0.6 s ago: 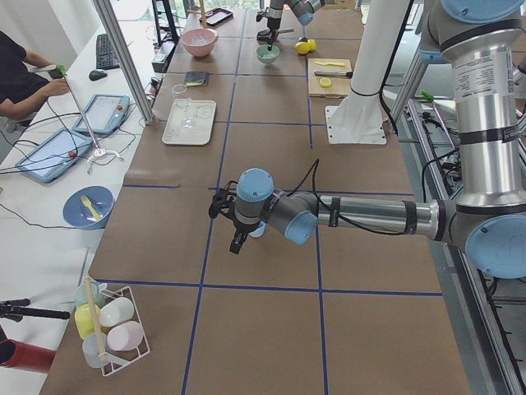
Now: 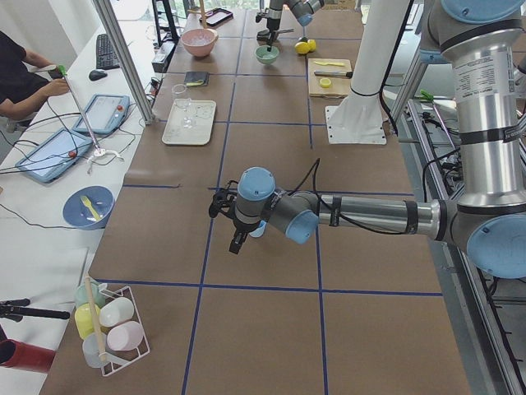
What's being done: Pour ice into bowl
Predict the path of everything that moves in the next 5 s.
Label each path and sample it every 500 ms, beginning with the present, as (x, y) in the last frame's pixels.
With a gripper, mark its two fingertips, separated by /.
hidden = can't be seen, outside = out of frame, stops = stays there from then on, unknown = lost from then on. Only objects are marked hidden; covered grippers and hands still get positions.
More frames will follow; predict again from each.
robot's left gripper: (236, 249)/(248, 226) (235, 249)/(247, 226) (235, 249)/(247, 226) (236, 251)/(247, 228) (233, 260)/(244, 236) (223, 277)/(235, 249) (231, 280)/(241, 251) (229, 270)/(240, 242) stops
robot's right gripper: (269, 56)/(270, 55) (268, 58)/(268, 57) (268, 60)/(269, 57) (266, 50)/(270, 46) (265, 32)/(266, 28) (268, 19)/(268, 13) (271, 17)/(270, 11) (271, 17)/(269, 11) (268, 15)/(266, 9) stops

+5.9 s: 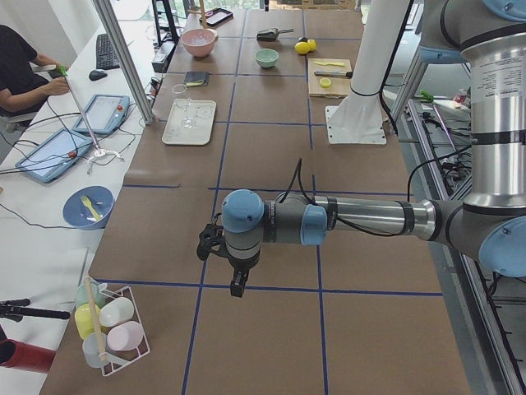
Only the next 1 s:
robot's left gripper: (240, 290)/(249, 261) (251, 298)/(257, 267) (253, 298)/(258, 267)

